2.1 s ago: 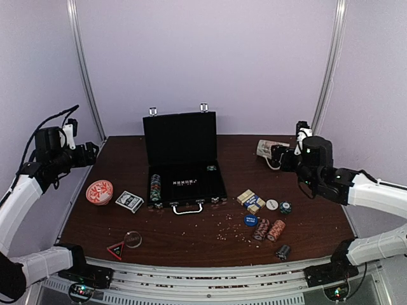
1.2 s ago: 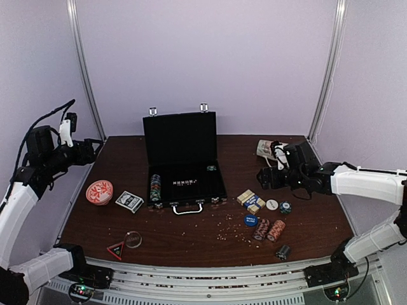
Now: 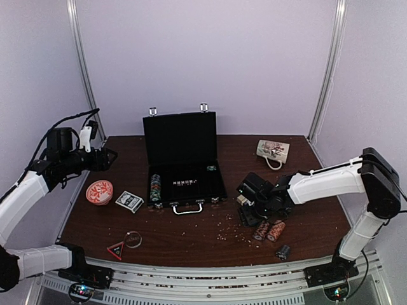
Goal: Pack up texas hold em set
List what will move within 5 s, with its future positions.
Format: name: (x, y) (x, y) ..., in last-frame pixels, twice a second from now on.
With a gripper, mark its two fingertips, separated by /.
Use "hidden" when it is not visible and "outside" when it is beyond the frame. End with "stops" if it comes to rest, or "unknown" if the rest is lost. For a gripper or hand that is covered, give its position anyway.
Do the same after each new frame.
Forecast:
right gripper: (247, 226)/(242, 213) (247, 227)/(242, 215) (242, 227)/(237, 215) (242, 228)/(236, 218) (234, 218)/(229, 209) (212, 202)/(208, 193) (192, 197)/(188, 188) (186, 195)/(181, 185) (189, 195)/(183, 183) (214, 191)/(208, 178) (255, 191)/(250, 177)

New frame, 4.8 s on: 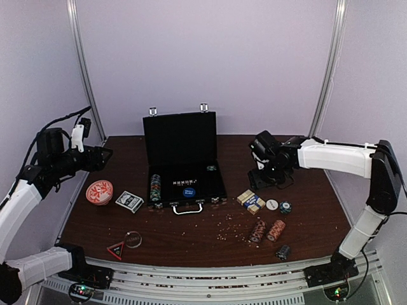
yellow and blue card box: (251, 201) (251, 201) (251, 201) (245, 201) (230, 191) (209, 184) (197, 184) (186, 175) (178, 165) (176, 163) (177, 171)
left gripper: (113, 150)/(112, 153) (113, 150)/(112, 154) (113, 151)/(113, 155) (116, 153)/(115, 156) (146, 153)/(144, 157) (183, 164)/(180, 170) (193, 170)/(190, 178) (184, 162)/(181, 168) (174, 154)/(173, 157) (170, 149)/(170, 154) (162, 141)/(165, 150)
right gripper: (254, 189)/(250, 175) (256, 195)/(251, 181) (253, 204)/(248, 192) (247, 210)/(241, 199) (234, 203)/(230, 192) (217, 196)/(215, 186) (206, 198)/(204, 187) (198, 191)/(207, 176) (189, 177)/(203, 162) (182, 171)/(195, 161) (183, 173)/(188, 171)

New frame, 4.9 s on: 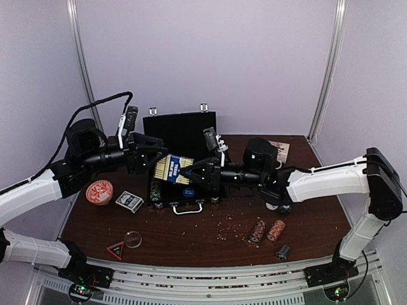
yellow and blue card box: (174, 169) (192, 180) (190, 184) (189, 188) (189, 189) (188, 189) (185, 191) stops
left gripper: (163, 141)/(168, 152) (157, 140)/(155, 145) (157, 142)/(156, 146) (158, 144)/(157, 148) (161, 146)/(159, 150) (161, 147)/(159, 152) (163, 148)/(161, 152) (159, 146)/(158, 150) (152, 140)/(151, 144) (150, 138)/(149, 142) (153, 140)/(151, 145)
right gripper: (180, 172)/(186, 168) (194, 180)/(198, 182) (195, 183)/(196, 180) (198, 187)/(195, 179) (201, 187)/(197, 177) (200, 187)/(196, 176) (195, 192)/(190, 181) (202, 189)/(197, 178) (230, 191)/(225, 179) (259, 196)/(255, 184) (262, 202)/(258, 189)

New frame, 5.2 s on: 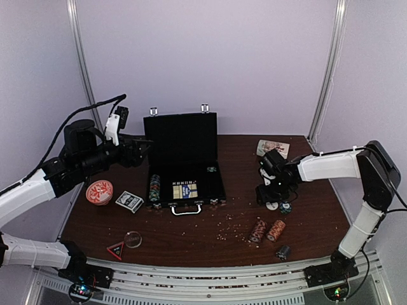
red and black chip stack: (258, 231) (258, 231) (258, 231) (259, 232) (249, 227) (222, 197) (212, 179) (214, 184) (214, 185) (213, 181) (212, 177)
right gripper: (260, 205)/(257, 191) (254, 211)/(255, 197) (254, 221)/(262, 215) (249, 232)/(266, 231) (242, 227)/(256, 226) (215, 195)/(228, 195) (206, 179)/(219, 179) (210, 184)/(222, 183) (220, 185)/(228, 184) (218, 189)/(225, 187) (215, 192)/(222, 191)

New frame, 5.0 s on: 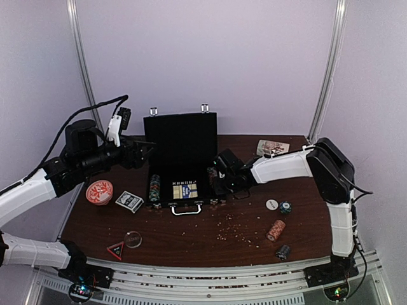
orange-red chip stack: (275, 230) (275, 230) (275, 230) (275, 230) (275, 230) (271, 229) (257, 219) (244, 208) (227, 193) (219, 186) (217, 186)
right gripper: (215, 192)/(222, 191) (214, 188)/(221, 187) (214, 186)/(220, 185) (247, 194)/(244, 183) (268, 217)/(278, 219) (266, 222)/(279, 225) (252, 214)/(265, 216) (238, 206)/(251, 206) (221, 193)/(234, 193) (214, 185)/(226, 185) (211, 185)/(223, 185)

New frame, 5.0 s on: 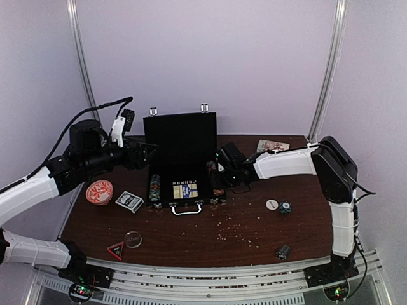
short black chip stack: (283, 252) (283, 252) (283, 252) (283, 252) (283, 252) (274, 244) (258, 227) (209, 172) (203, 168) (202, 172) (202, 173)
left gripper: (159, 146)/(157, 150) (159, 146)/(157, 150) (151, 139)/(149, 143) (136, 131)/(135, 135) (139, 134)/(138, 138) (137, 131)/(136, 135) (135, 128)/(134, 132) stops
right gripper: (211, 186)/(223, 186) (211, 180)/(226, 181) (248, 201)/(255, 209) (273, 237)/(286, 243) (276, 249)/(290, 253) (267, 242)/(281, 246) (251, 226)/(265, 229) (204, 172)/(216, 172) (198, 167)/(209, 168) (197, 170)/(209, 172) (198, 166)/(212, 168)

